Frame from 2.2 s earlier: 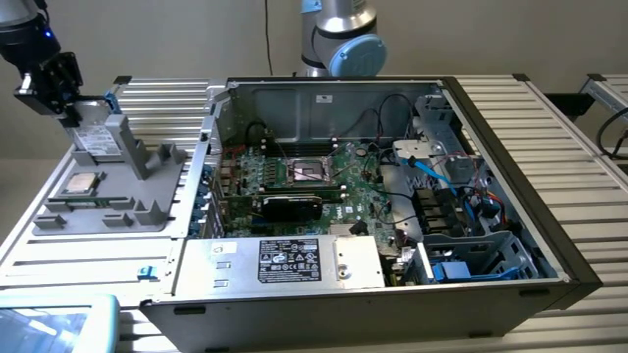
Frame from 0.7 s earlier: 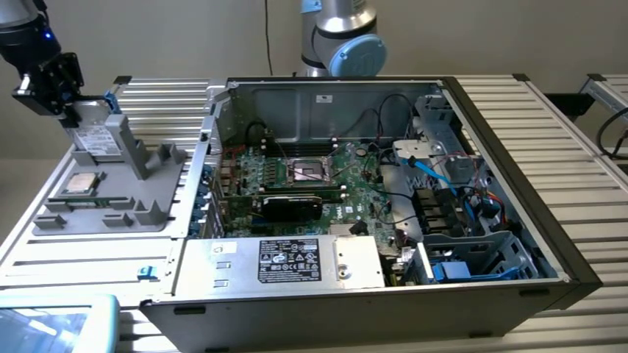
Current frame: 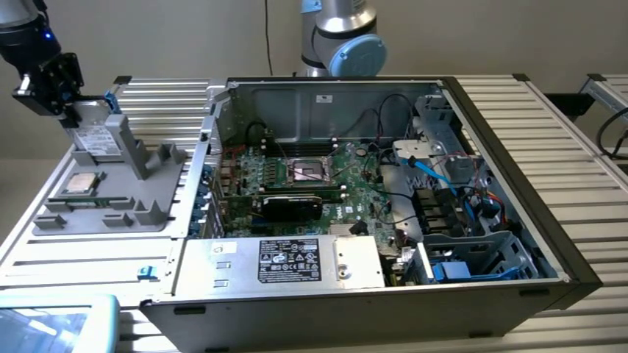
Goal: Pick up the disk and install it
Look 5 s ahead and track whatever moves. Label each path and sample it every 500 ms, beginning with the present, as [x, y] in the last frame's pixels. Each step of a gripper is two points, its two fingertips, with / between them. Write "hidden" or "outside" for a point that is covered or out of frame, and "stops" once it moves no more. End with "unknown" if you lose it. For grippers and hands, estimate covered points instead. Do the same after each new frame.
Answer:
hard disk in blue caddy: [96, 130] [96, 130] [96, 130] [96, 130] [96, 130] [96, 130] [92, 121] [87, 112] [82, 103] [78, 94] [73, 81]
gripper: [84, 118]/[75, 130] [84, 118]/[75, 131] [84, 118]/[75, 131] [84, 118]/[75, 131] [84, 120]/[77, 130] [83, 119]/[76, 129] [80, 113]/[73, 122] [75, 104]/[68, 114] [69, 94]/[61, 103] [61, 82]/[53, 91] [54, 70]/[45, 79]

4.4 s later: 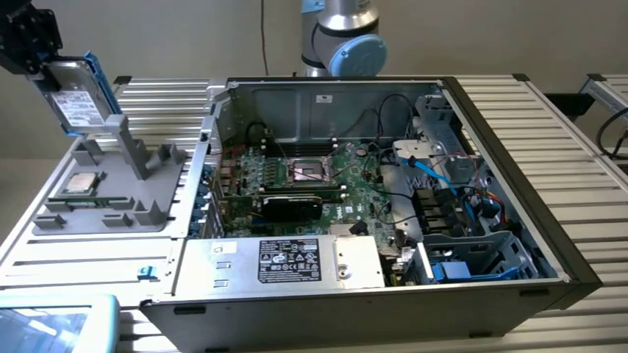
hard disk in blue caddy: [78, 96] [74, 84] [69, 72] [65, 59] [60, 47] [63, 33] [65, 18] [69, 6] [75, 4] [82, 1] [89, 0]
gripper: [63, 85]/[54, 94] [55, 72]/[46, 81] [48, 60]/[38, 68] [43, 46]/[33, 55] [42, 31]/[32, 40] [44, 16]/[33, 23] outside/[35, 6] outside outside outside outside

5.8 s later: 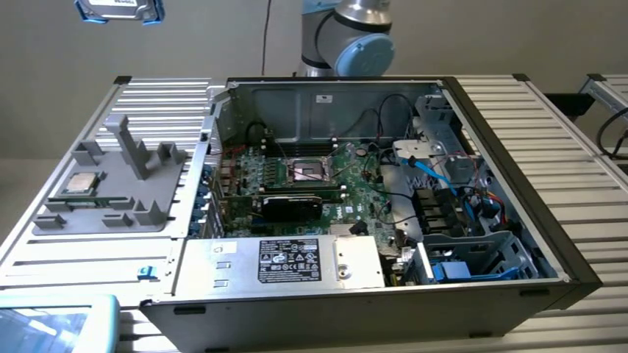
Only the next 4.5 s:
hard disk in blue caddy: [103, 0] [112, 0] [120, 0] [124, 0] [129, 0] [134, 0] [140, 0] [150, 0] [166, 0] [176, 0]

